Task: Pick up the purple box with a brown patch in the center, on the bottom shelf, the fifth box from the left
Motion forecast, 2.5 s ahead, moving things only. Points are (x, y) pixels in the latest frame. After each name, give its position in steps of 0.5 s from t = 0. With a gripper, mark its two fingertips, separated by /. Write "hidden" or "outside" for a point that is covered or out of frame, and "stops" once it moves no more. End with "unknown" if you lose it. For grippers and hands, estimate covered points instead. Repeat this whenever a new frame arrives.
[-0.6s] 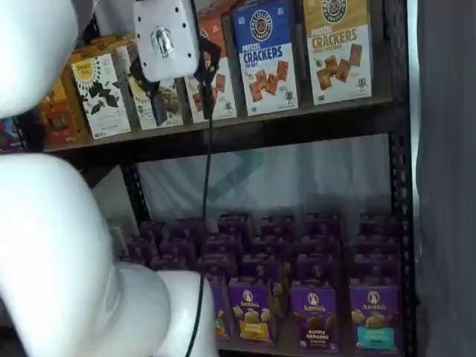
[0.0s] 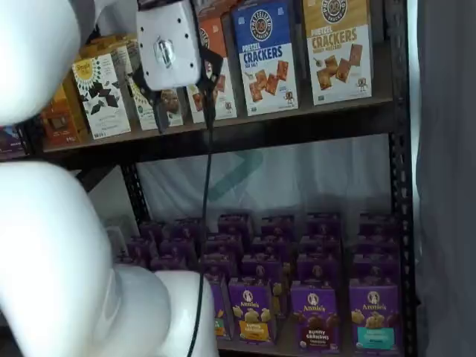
gripper: (165, 124)/(208, 119) (184, 172)/(224, 167) (201, 207)/(238, 205) (218, 240)/(253, 239) (232, 272)/(265, 270) (242, 296)/(274, 296)

